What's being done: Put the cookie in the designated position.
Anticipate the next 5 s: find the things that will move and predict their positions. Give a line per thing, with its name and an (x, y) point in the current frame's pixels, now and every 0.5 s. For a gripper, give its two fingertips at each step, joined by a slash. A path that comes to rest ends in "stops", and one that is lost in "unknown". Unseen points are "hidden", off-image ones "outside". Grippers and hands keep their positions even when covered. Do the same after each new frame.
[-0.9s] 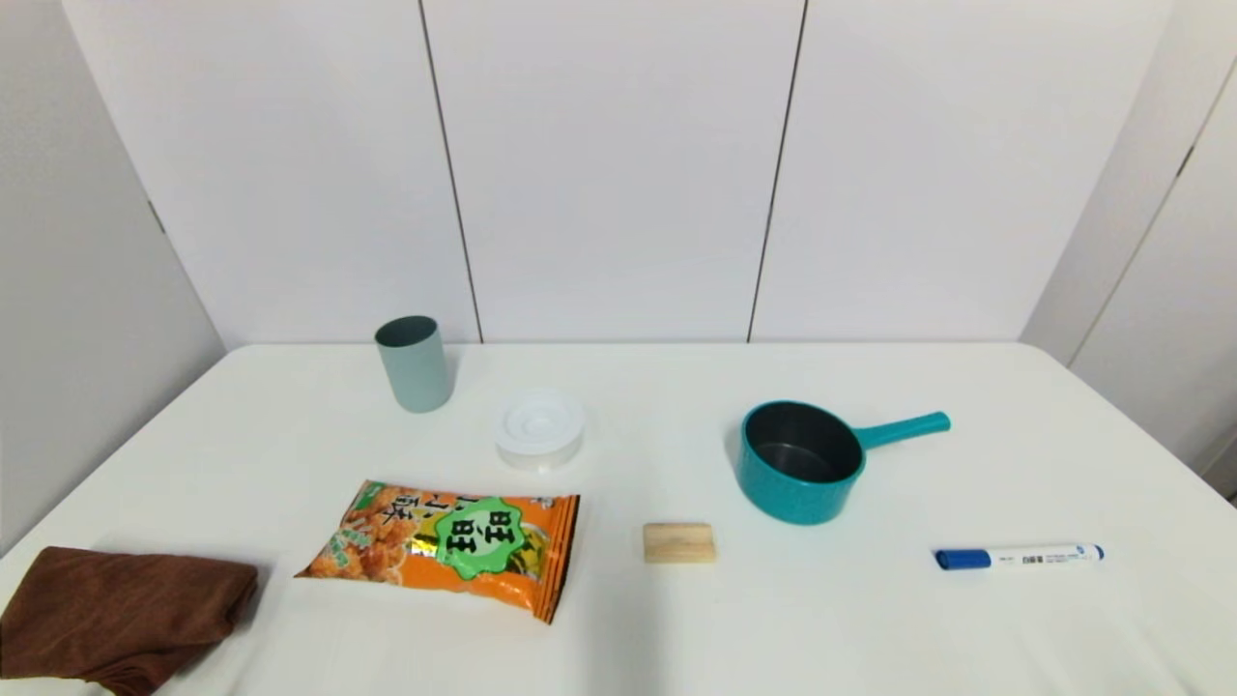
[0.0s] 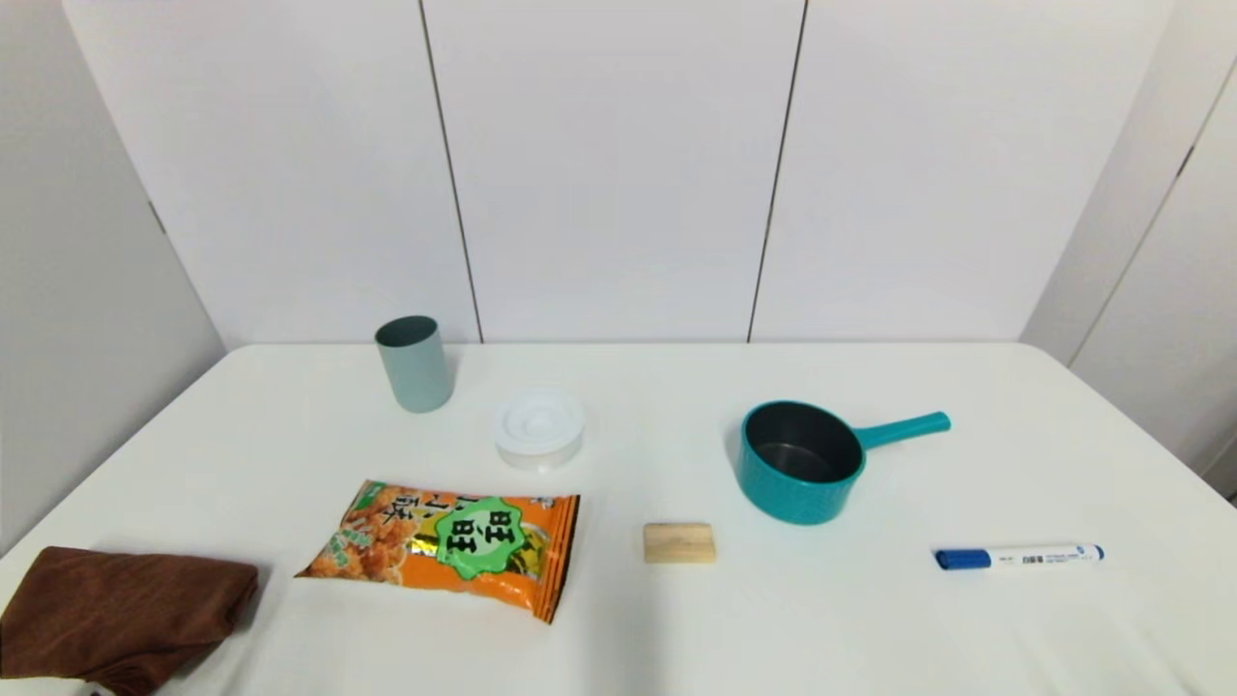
orange snack bag: (448, 547) (448, 547) (448, 547) (448, 547) (448, 547) (439, 547) (442, 531) (475, 443) (553, 331) (647, 261) (691, 282)
robot's left gripper: outside (92, 450)/(215, 524) (340, 405)/(343, 525) (446, 476)/(409, 584) (483, 503)/(458, 598) (479, 534)/(467, 582) (481, 543)/(473, 577) (503, 455)/(504, 474) (587, 292)/(597, 304) (664, 241)/(677, 251) (707, 262)/(720, 272)

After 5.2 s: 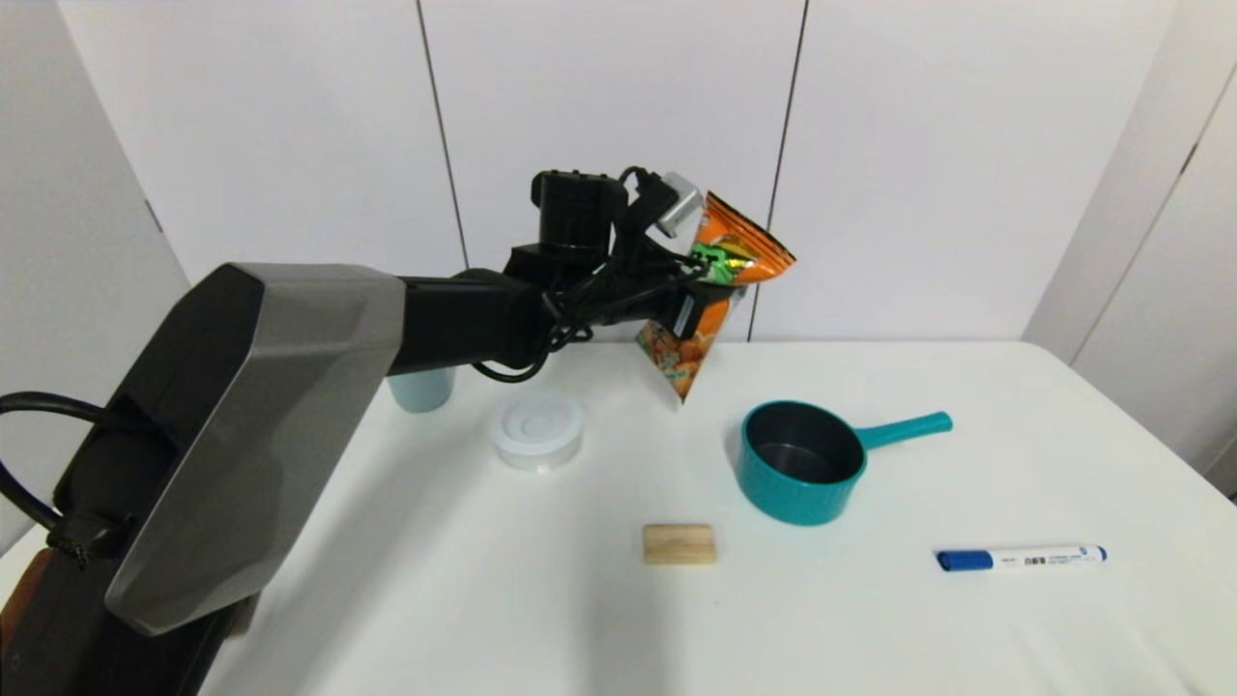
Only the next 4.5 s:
orange snack bag: (709, 290) (742, 332) (752, 349) (758, 360) (763, 371) stops
robot's left gripper: (721, 273)/(734, 284) (732, 280)/(759, 301) (722, 277)/(771, 317) (678, 307)/(732, 361) (465, 417)/(517, 493) (196, 434)/(289, 504) outside/(130, 651) outside outside outside

